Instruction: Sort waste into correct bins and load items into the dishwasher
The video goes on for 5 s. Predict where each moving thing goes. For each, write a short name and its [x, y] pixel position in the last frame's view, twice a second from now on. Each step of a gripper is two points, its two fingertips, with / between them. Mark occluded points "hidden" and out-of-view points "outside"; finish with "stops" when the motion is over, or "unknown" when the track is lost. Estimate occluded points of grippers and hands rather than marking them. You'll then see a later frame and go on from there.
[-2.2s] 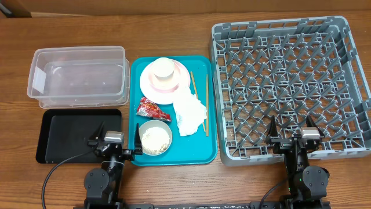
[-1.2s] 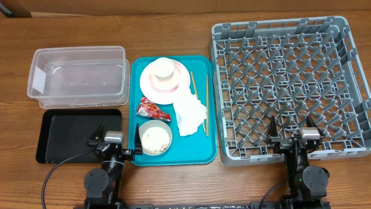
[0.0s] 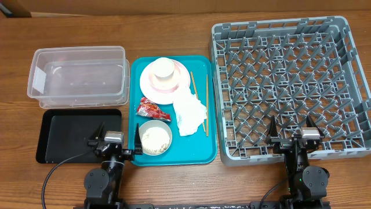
red snack wrapper: [152, 110] [152, 110] [152, 110] [152, 110] [152, 110] [152, 110] [152, 110] [153, 110] [153, 111] [141, 98] [111, 75]
robot's left gripper: [105, 122]/[137, 124] [106, 123]/[137, 124] [99, 124]/[133, 125] [119, 105]/[149, 105] [148, 101]/[148, 101] [148, 103]/[162, 99] [151, 108]/[162, 105] [147, 112]/[160, 108] [154, 114]/[156, 113] [149, 83]/[149, 83] [99, 70]/[99, 70]

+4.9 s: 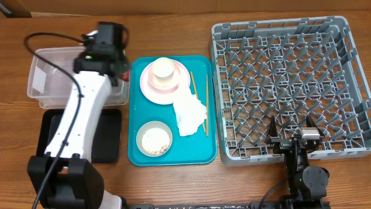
red snack wrapper: [116, 71] [90, 89] hidden hidden [88, 91] stops
crumpled white napkin: [189, 111] [189, 111] [189, 111] [189, 111] [189, 111] [189, 111] [190, 114] [190, 104] [147, 75] [111, 74] [98, 76]
robot's left gripper: [108, 67]/[108, 67] [84, 86]/[92, 80] [76, 68]/[99, 53] [144, 90]/[171, 83] [175, 108]/[200, 107] [179, 117]/[199, 117] [184, 118]/[189, 118] [186, 105]/[187, 105] [146, 71]/[146, 71] [95, 74]/[95, 74] [90, 81]/[99, 74]

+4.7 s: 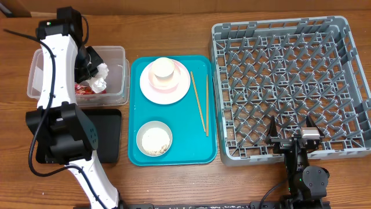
grey bowl: [154, 139] [154, 139] [154, 139] [154, 139] [154, 139] [154, 139] [154, 139] [154, 139] [155, 138] [157, 135] [154, 117]
white rice: [155, 142] [155, 142] [155, 142] [155, 142] [155, 142] [155, 142] [155, 142] [155, 142] [156, 141] [158, 138] [155, 120]
robot's left gripper: [93, 78]/[93, 77] [89, 84]/[101, 76] [107, 80]/[122, 74] [157, 103]/[174, 104] [169, 135]/[184, 139] [172, 142]/[183, 144] [168, 140]/[178, 143] [168, 144]/[175, 146] [171, 144]/[174, 144] [173, 142]/[173, 142] [179, 119]/[179, 119]

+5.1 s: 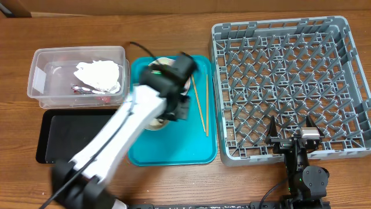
grey bowl: [153, 113] [94, 107] [80, 114] [72, 116] [69, 114] [79, 110] [90, 107] [109, 107] [145, 117] [154, 128] [155, 128]
white rice: [154, 116] [93, 111] [81, 125] [79, 141] [79, 140] stops
robot's left gripper: [172, 114]/[172, 114] [110, 99]/[111, 98] [86, 106]/[87, 106] [76, 112]/[76, 112] [68, 113]/[68, 113] [68, 113]/[68, 113] [71, 114]/[71, 114] [113, 95]/[113, 95] [165, 123]/[165, 123] [172, 132]/[172, 132] [166, 133]/[177, 133]

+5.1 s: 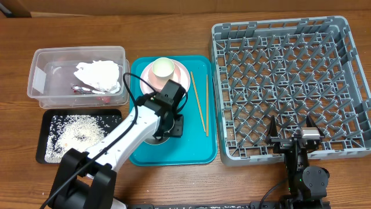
wooden chopstick: [198, 102] [198, 102] [198, 102] [198, 102] [198, 102] [198, 102] [198, 102] [198, 102] [200, 101] [206, 100] [206, 100]
robot's left gripper: [167, 130]/[178, 131] [159, 77]/[177, 76] [91, 76]/[121, 60] [69, 80]/[98, 61] stops
robot's right gripper: [272, 117]/[305, 116] [267, 118]/[299, 115] [273, 113]/[306, 109] [266, 74]/[299, 74] [189, 100]/[216, 92] [187, 95]/[192, 94] [190, 94]/[194, 93] [193, 99]/[197, 97] [191, 99]/[196, 98] [191, 100]/[196, 98] [195, 90]/[202, 90]

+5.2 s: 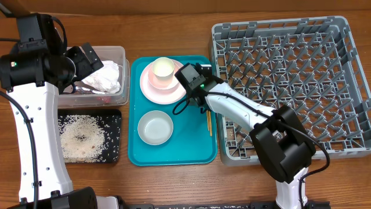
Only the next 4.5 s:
wooden chopstick: [206, 100] [203, 100] [195, 101] [196, 100] [207, 59] [248, 70] [245, 80] [235, 91] stops
robot's right gripper: [197, 96]/[206, 96] [193, 100]/[204, 101] [194, 102]/[197, 102] [196, 102]/[196, 102] [209, 68]/[210, 68] [247, 69]/[247, 69] [246, 72]/[251, 72] [227, 73]/[233, 73] [194, 89]/[201, 89] [180, 95]/[208, 94]

